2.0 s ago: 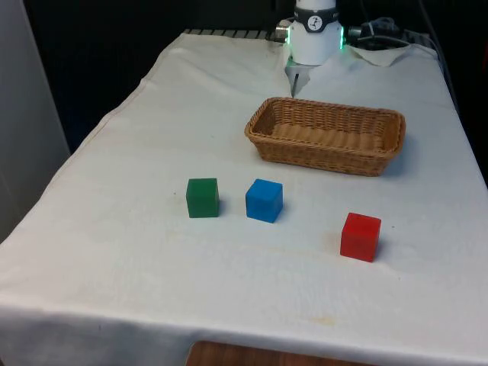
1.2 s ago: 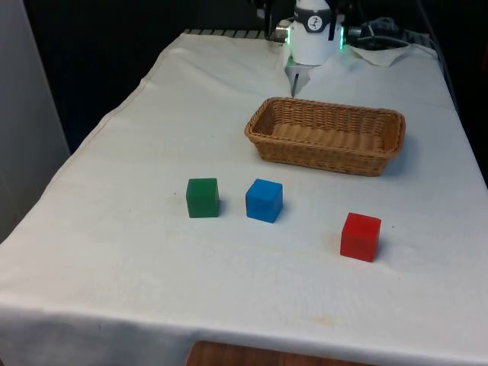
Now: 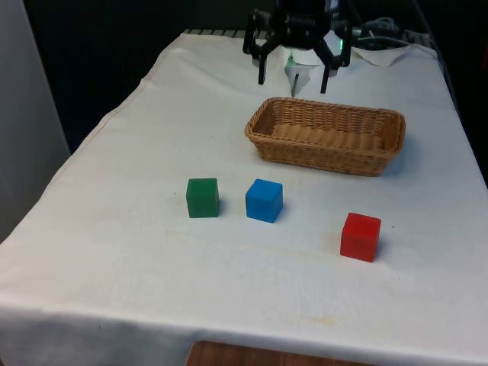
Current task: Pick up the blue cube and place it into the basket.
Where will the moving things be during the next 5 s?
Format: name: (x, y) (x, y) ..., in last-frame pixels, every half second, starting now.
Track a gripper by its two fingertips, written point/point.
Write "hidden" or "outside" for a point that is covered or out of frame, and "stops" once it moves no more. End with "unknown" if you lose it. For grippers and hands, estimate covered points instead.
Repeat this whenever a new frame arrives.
black two-finger gripper: (261, 84)/(323, 93) (264, 115)/(324, 124) (264, 128)/(323, 138) (267, 146)/(324, 156) (269, 167)/(325, 177) (264, 176)/(320, 186) (250, 179)/(304, 190) (242, 188)/(296, 199) (240, 193)/(288, 204) (240, 196)/(280, 206) (239, 200)/(272, 209)

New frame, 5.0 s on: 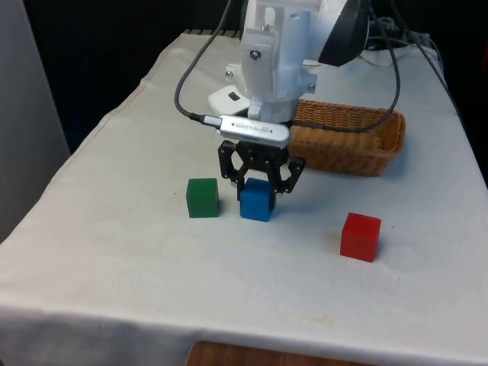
blue cube: (257, 199) (259, 172) (262, 140) (267, 107) (279, 82) (300, 71) (319, 62) (325, 61) (332, 60) (336, 61) (336, 71)
black two-finger gripper: (239, 201)/(271, 209) (241, 173)/(274, 181) (243, 141)/(279, 149) (247, 107)/(284, 115) (259, 82)/(296, 91) (281, 71)/(317, 79) (300, 61)/(335, 70) (308, 60)/(341, 69) (315, 60)/(348, 67) (320, 61)/(352, 67) (320, 72)/(352, 78)

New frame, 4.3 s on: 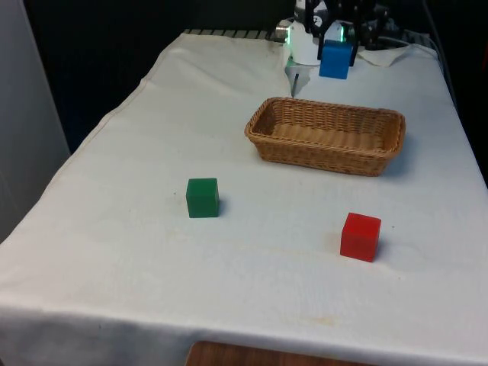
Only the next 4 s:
blue cube: (335, 59) (336, 65) (336, 82) (337, 105) (338, 126) (339, 131) stops
black two-finger gripper: (319, 59)/(352, 66) (320, 65)/(352, 72) (320, 83)/(352, 88) (322, 107)/(352, 111) (323, 128)/(353, 133) (317, 130)/(359, 135) (314, 126)/(363, 131) (312, 108)/(362, 115) (309, 98)/(362, 106)

